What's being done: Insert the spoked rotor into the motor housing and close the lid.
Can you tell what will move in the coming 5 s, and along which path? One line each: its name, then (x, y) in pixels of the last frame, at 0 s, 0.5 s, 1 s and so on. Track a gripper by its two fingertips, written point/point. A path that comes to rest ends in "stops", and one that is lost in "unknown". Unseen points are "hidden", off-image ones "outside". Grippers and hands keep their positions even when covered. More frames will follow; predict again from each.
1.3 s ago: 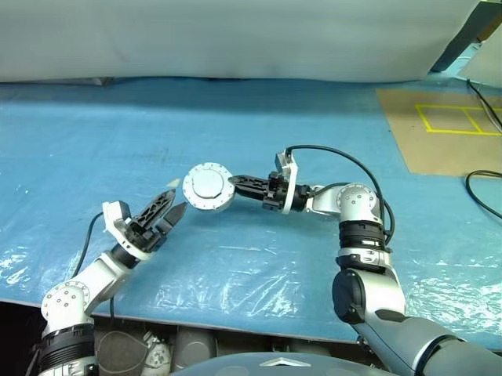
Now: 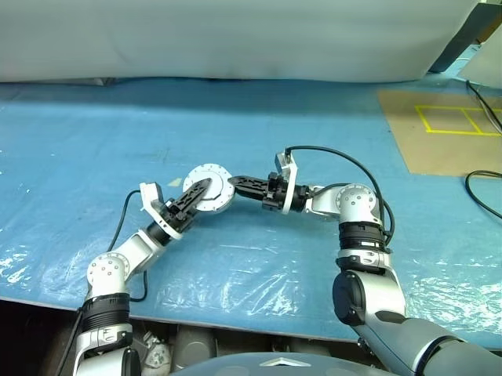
round silver motor housing with lid: (209, 188) (212, 185) (169, 158) (152, 163) (139, 170) stops
left gripper: (211, 179)/(209, 193) (214, 175)/(210, 189) (172, 149)/(170, 163) (155, 153)/(154, 167) (135, 158)/(135, 172) (95, 175)/(96, 185) (152, 153)/(148, 165) (195, 161)/(210, 172) (198, 164)/(218, 175) stops
right gripper: (227, 179)/(231, 189) (229, 175)/(233, 189) (228, 174)/(233, 188) (226, 180)/(232, 190) (225, 184)/(231, 192) (222, 187)/(229, 194) (252, 171)/(257, 177) (287, 163)/(273, 172) (290, 162)/(271, 173) (285, 164)/(267, 175) (282, 165)/(264, 176)

